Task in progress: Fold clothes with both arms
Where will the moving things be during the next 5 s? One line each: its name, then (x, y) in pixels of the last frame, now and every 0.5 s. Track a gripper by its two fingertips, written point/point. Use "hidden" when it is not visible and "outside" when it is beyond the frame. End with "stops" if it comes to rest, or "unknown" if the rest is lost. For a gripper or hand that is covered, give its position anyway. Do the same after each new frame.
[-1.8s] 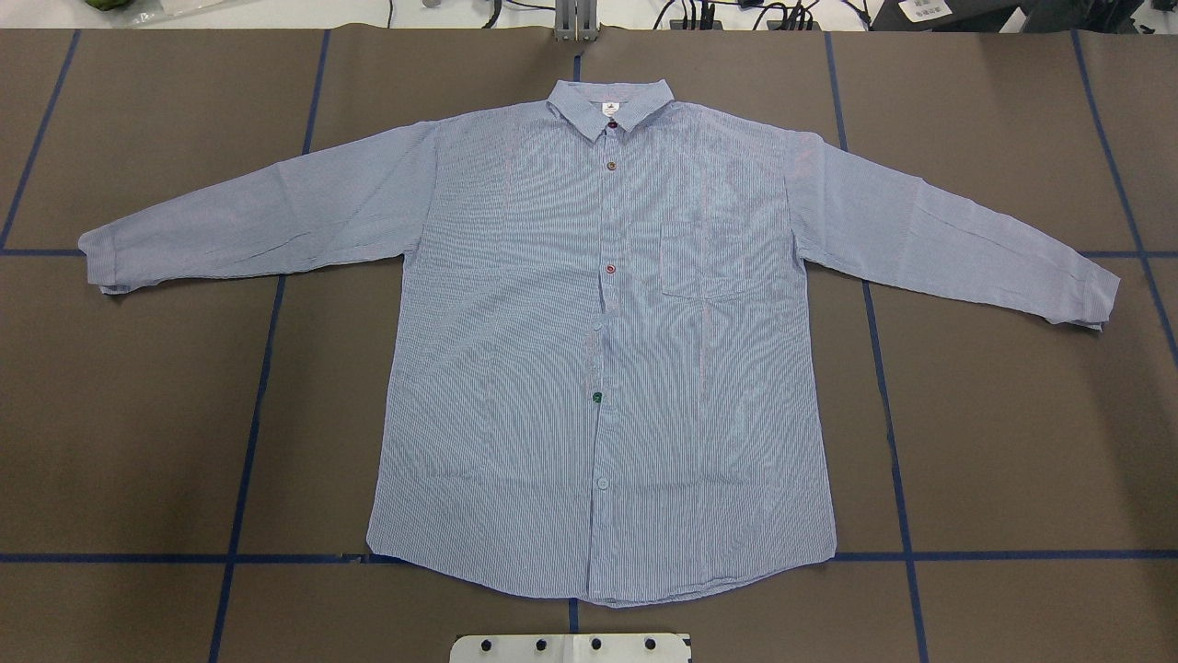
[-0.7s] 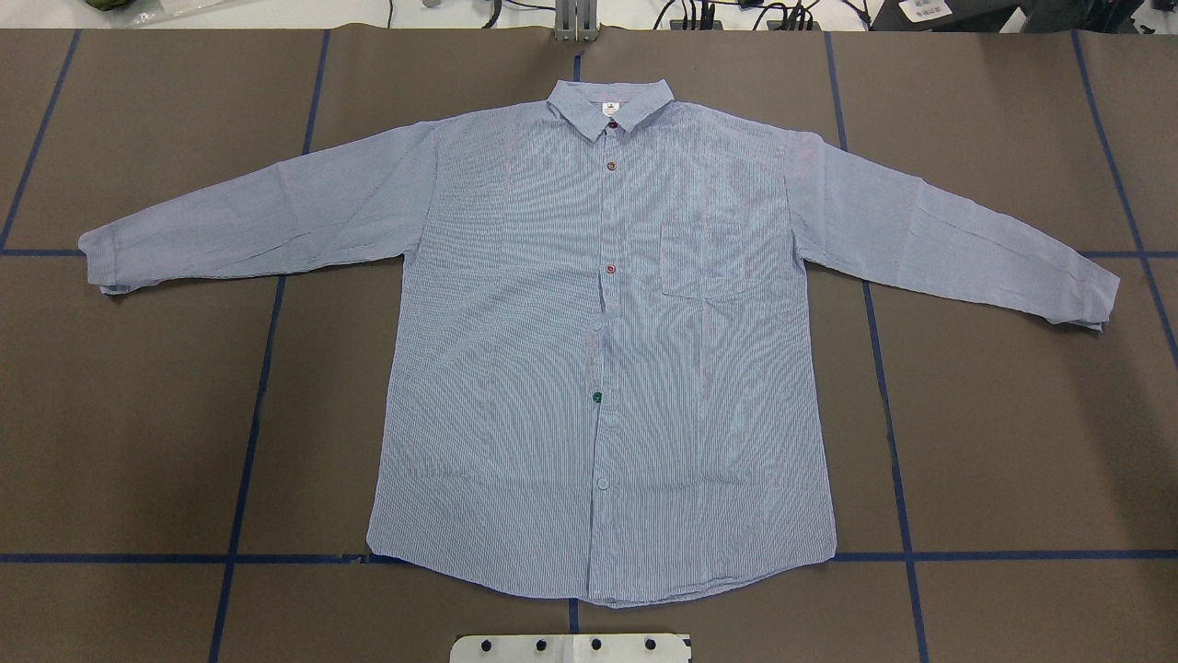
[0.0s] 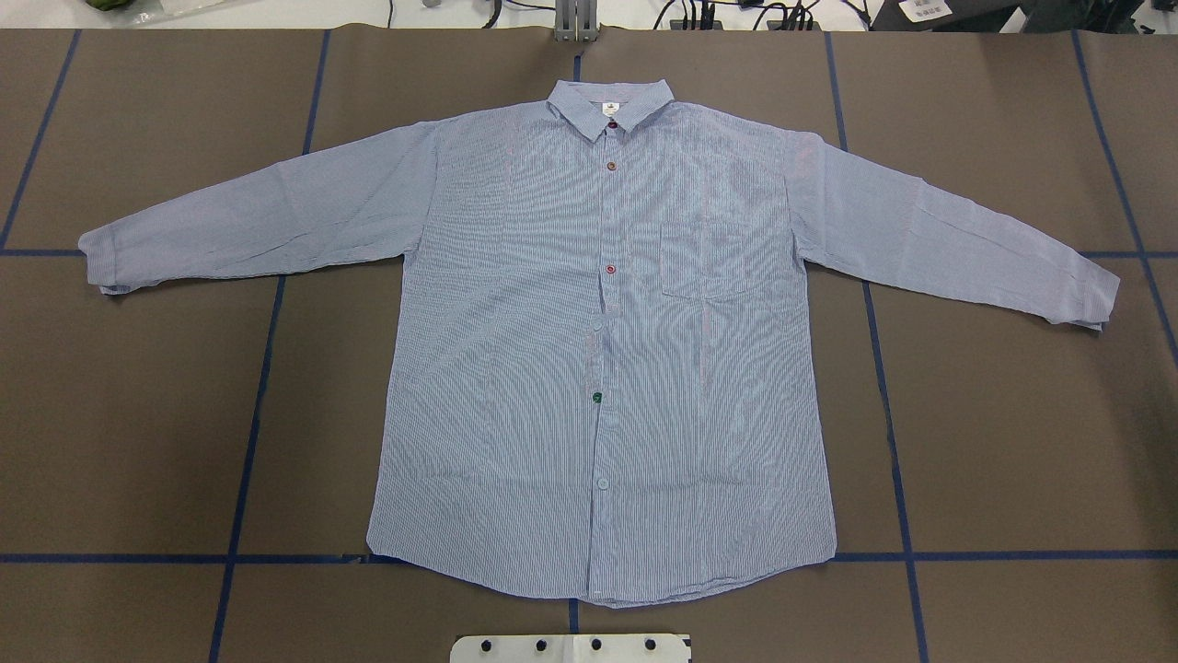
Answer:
robot's right gripper: outside (1142, 311)/outside (1099, 309)/(1155, 307) (1086, 315)/(1133, 313) (1081, 325)/(1123, 323) (1085, 327)/(1113, 326) (1087, 324)/(1112, 323) (1099, 322)/(1120, 322) stops

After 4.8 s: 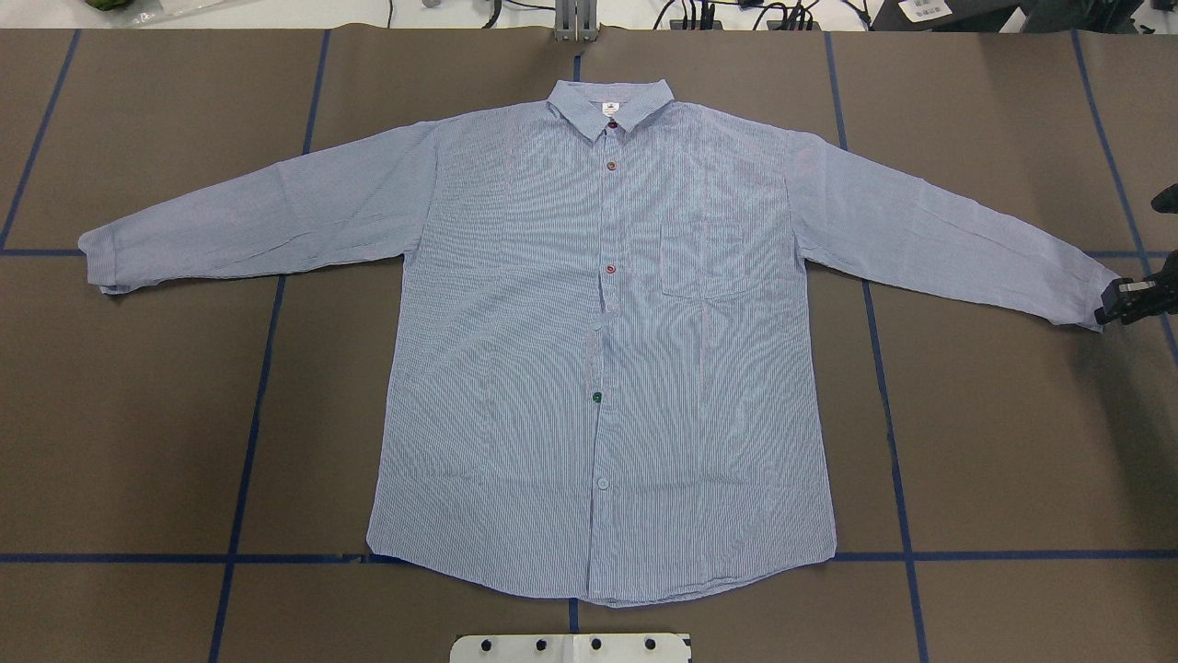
blue striped shirt: (602, 330) (602, 330) (602, 330) (602, 330) (602, 329) (602, 327) (590, 327) (575, 331) (563, 335) stops
robot's right gripper: (1100, 321)/(1123, 321) (1102, 323)/(1124, 323) (1099, 321)/(1122, 321) (1107, 320)/(1107, 320) (1100, 308)/(1100, 308) (1094, 268)/(1094, 268) (1027, 195)/(1027, 195) (861, 106)/(861, 106) (723, 87)/(723, 87) (657, 110)/(657, 110) (595, 143)/(595, 143)

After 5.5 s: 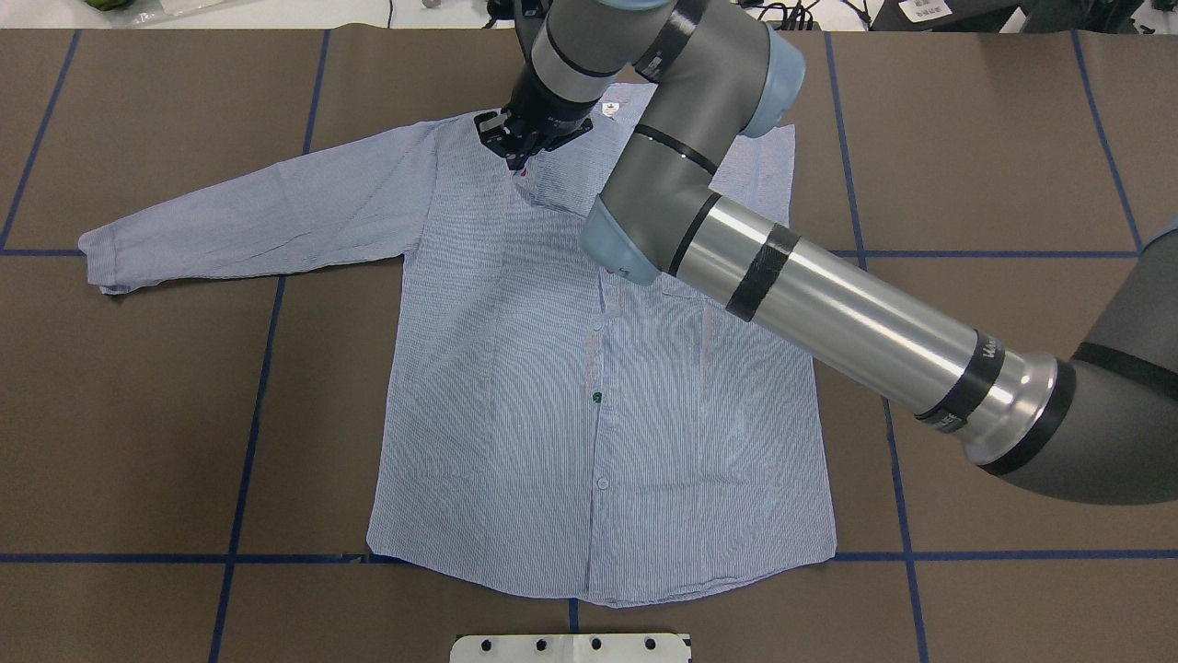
robot's left gripper: outside outside outside outside outside/(43, 226) (59, 270)/(111, 251) (68, 276)/(109, 260) (77, 275)/(103, 265) (84, 272)/(104, 264) (97, 267)/(97, 267) (111, 248)/(111, 248)
robot's right gripper: (517, 164)/(517, 164) (487, 226)/(502, 222) (448, 234)/(512, 221) (494, 199)/(566, 193) (614, 201)/(687, 197) (706, 213)/(779, 205) (721, 216)/(794, 207) (721, 217)/(795, 208) (721, 217)/(795, 208) (722, 217)/(795, 208) (739, 221)/(812, 212)

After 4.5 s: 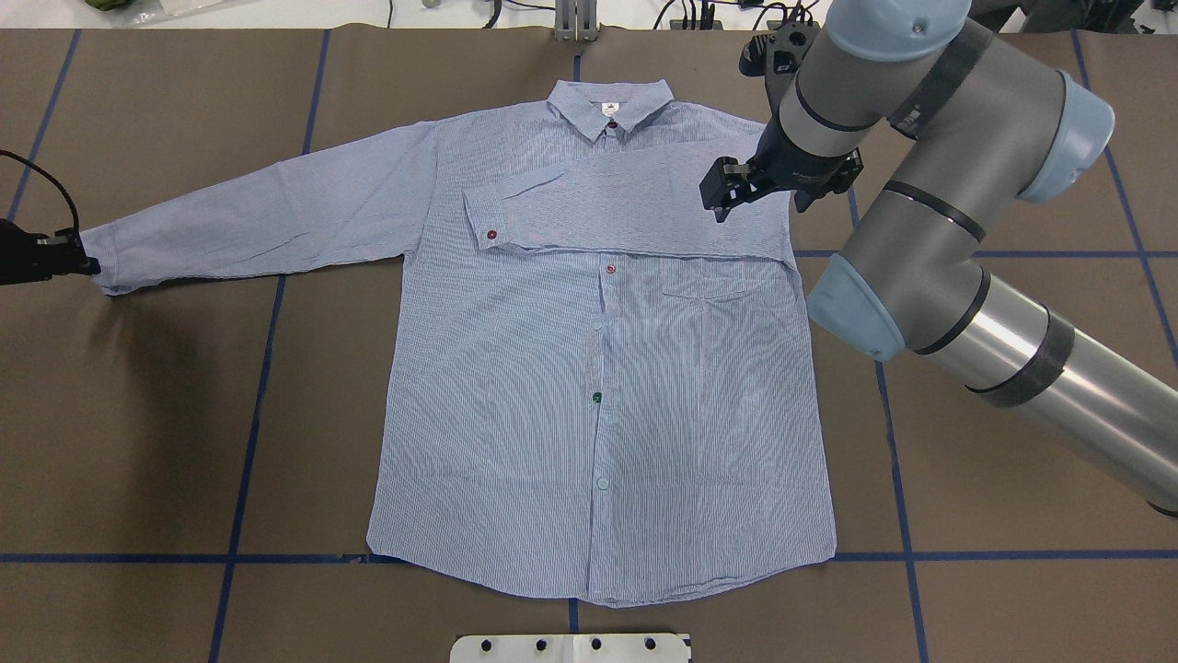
blue striped shirt: (560, 337) (564, 337) (569, 337) (584, 342) (599, 349) stops
robot's left gripper: (97, 267)/(97, 267) (111, 248)/(111, 248) (166, 178)/(166, 178) (298, 89)/(298, 88) (487, 61)/(488, 61) (592, 66)/(592, 66) (626, 101)/(626, 100) (680, 185)/(680, 185) (723, 262)/(742, 251) (674, 276)/(736, 246) (557, 278)/(621, 257)
robot's right gripper: (722, 217)/(795, 208) (739, 221)/(812, 212) (814, 240)/(886, 227) (930, 266)/(1003, 250) (1028, 265)/(1103, 246) (1059, 262)/(1134, 245) (1059, 261)/(1134, 244) (1057, 259)/(1132, 243) (1053, 255)/(1127, 239) (1029, 255)/(1102, 242) (926, 297)/(994, 294)

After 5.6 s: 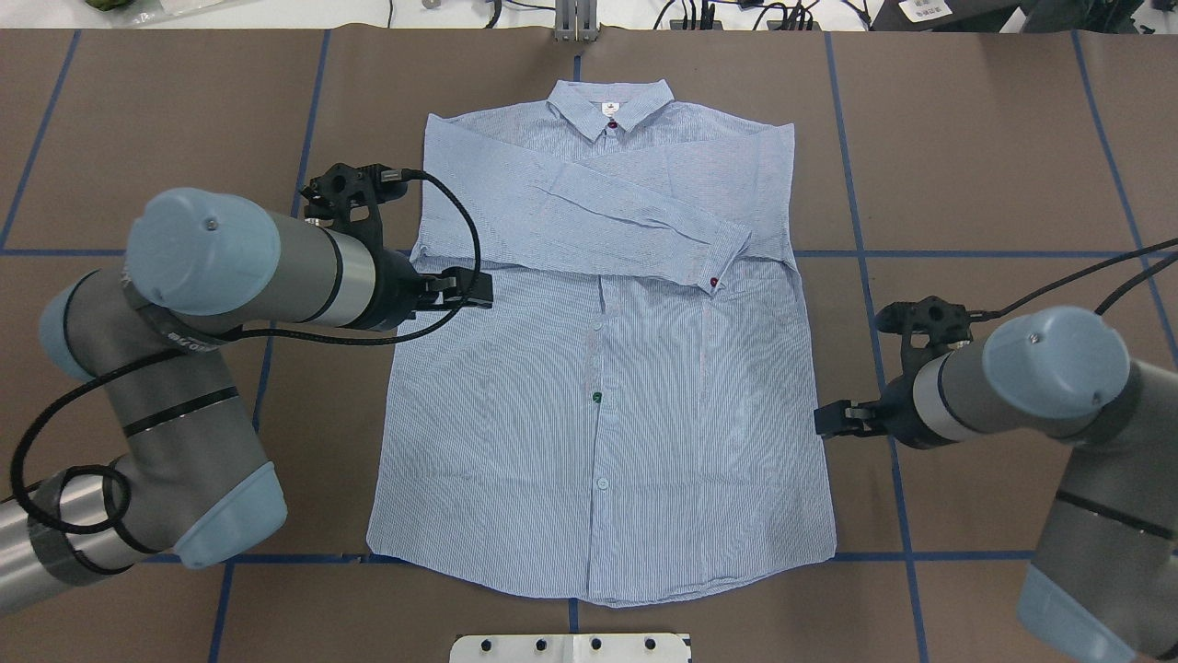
robot's left gripper: (418, 308)/(488, 299) (386, 319)/(456, 311) (386, 318)/(456, 310) (385, 318)/(456, 310) (385, 318)/(455, 310) (385, 317)/(455, 309) (383, 318)/(453, 310) (348, 364)/(417, 358) (349, 463)/(415, 456) (369, 514)/(420, 507) (361, 513)/(407, 507)
robot's right gripper: (825, 430)/(896, 432) (793, 503)/(863, 503) (800, 520)/(855, 520) (806, 530)/(850, 530) (812, 536)/(844, 536) (813, 544)/(844, 544) (825, 544)/(825, 544) (818, 536)/(818, 536) (820, 515)/(821, 515) (820, 506)/(820, 506) (819, 504)/(820, 504)

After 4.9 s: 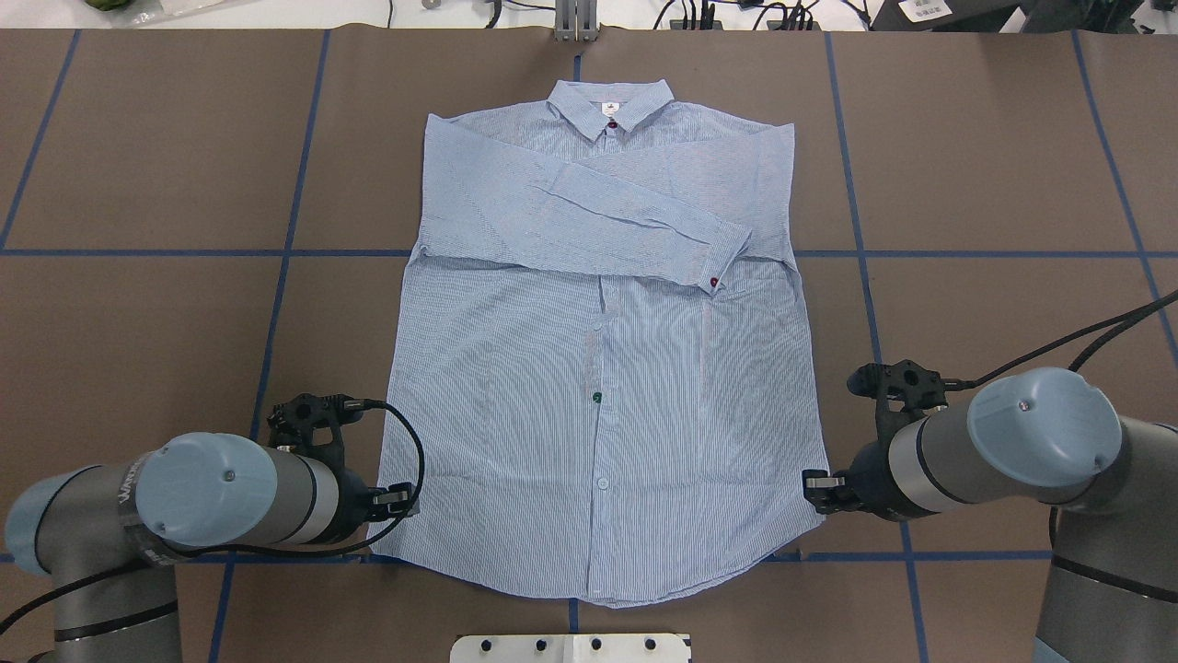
blue striped shirt: (602, 354) (602, 352) (602, 350) (602, 350) (602, 345) (604, 335) (604, 329) (602, 339) (606, 363) (607, 408) (609, 460)
robot's left gripper: (363, 514)/(409, 507) (359, 517)/(402, 511) (363, 524)/(401, 519) (377, 524)/(391, 523) (376, 519)/(377, 519) (370, 513)/(370, 513) (377, 504)/(378, 504) (373, 509)/(374, 509) (354, 531)/(354, 531) (342, 574)/(343, 574) (330, 647)/(331, 647)
robot's right gripper: (819, 505)/(820, 505) (821, 501)/(821, 501) (825, 497)/(825, 497) (826, 495)/(826, 495) (831, 491)/(831, 491) (842, 475)/(842, 475) (846, 465)/(846, 465) (846, 464)/(846, 464) (882, 472)/(883, 472) (920, 506)/(920, 506) (956, 554)/(957, 554)

